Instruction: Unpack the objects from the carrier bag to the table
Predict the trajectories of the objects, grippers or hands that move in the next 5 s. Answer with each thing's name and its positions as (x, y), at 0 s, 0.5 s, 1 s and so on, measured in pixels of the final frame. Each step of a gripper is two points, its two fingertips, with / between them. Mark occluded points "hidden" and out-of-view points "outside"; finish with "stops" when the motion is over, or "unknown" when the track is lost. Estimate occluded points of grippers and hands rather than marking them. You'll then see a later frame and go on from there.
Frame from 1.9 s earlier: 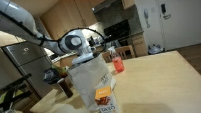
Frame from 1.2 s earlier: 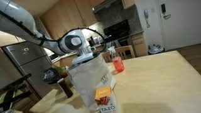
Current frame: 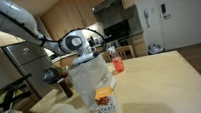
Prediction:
gripper: (99, 74)/(89, 77) (100, 73)/(90, 76) (101, 72)/(91, 75) (102, 72)/(91, 75) (102, 73)/(92, 76) (103, 73)/(93, 76) (103, 73)/(93, 76) (106, 72)/(96, 76) (106, 72)/(96, 75) (107, 72)/(97, 75) (109, 72)/(99, 75)

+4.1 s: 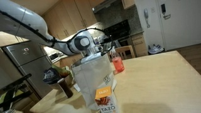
white canvas carrier bag: (95, 80) (95, 80) (96, 80) (96, 80) (96, 80) (96, 79) (96, 78) (97, 77) (97, 75) stops
gripper: (106, 72)/(96, 75) (107, 72)/(97, 75) (109, 72)/(99, 75) (108, 72)/(98, 75) (108, 71)/(98, 75) (106, 71)/(99, 74) (104, 72)/(101, 73) (102, 72)/(102, 73) (100, 70)/(99, 70) (98, 66)/(97, 67) (95, 63)/(95, 63)

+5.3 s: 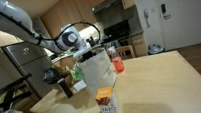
white canvas carrier bag: (97, 73) (97, 73) (97, 73) (98, 72) (100, 71) (100, 71) (100, 70) (99, 69) (98, 66) (96, 63) (96, 73)
blue and white hot cocoa box: hidden hidden hidden (96, 64) (97, 60) (97, 60) (97, 59) (96, 57) (95, 54) (93, 50) (93, 59)
gripper: (95, 64)/(95, 64) (95, 64)/(95, 65) (94, 60)/(93, 61) (92, 55)/(91, 55) (90, 50)/(90, 51) (90, 49)/(90, 49) (90, 51)/(90, 52) (89, 47)/(88, 48) (88, 45)/(88, 45) (84, 36)/(84, 37) (86, 46)/(86, 47)

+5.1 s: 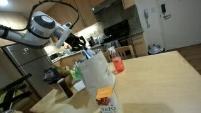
blue and white hot cocoa box: (93, 60) (93, 61) (91, 47) (89, 39) (91, 34) (106, 54) (112, 65) (117, 80) (128, 100) (120, 91) (115, 90)
gripper: (87, 49)/(87, 50) (88, 50)/(87, 51) (83, 37)/(82, 38) (78, 29)/(78, 29) (79, 21)/(78, 22) (96, 36)/(95, 37) (104, 48)/(103, 49) (110, 60)/(109, 60) (126, 82)/(124, 82) (121, 71)/(120, 71) (115, 70)/(114, 71)

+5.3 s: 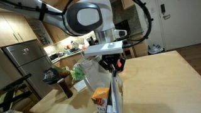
blue and white hot cocoa box: (115, 96) (118, 101) (122, 106) (128, 107) (129, 101) (130, 100) stops
gripper: (116, 76)/(115, 76) (117, 78)/(115, 78) (123, 88)/(122, 88) (127, 88)/(126, 89) (127, 81)/(126, 81) (131, 83)/(126, 83) (135, 78)/(122, 80) (132, 56)/(117, 62) (115, 40)/(103, 49) (100, 44)/(90, 52) (94, 48)/(85, 55)

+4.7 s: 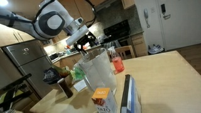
white canvas carrier bag: (98, 72) (98, 72) (98, 72) (98, 72) (97, 72) (96, 74) stops
gripper: (96, 45)/(87, 52) (95, 50)/(85, 57) (97, 55)/(86, 61) (96, 56)/(86, 62) (95, 58)/(85, 64) (93, 57)/(84, 62) (93, 55)/(85, 60) (95, 57)/(85, 62) (98, 63)/(88, 68) (100, 68)/(90, 73) (101, 69)/(91, 74)

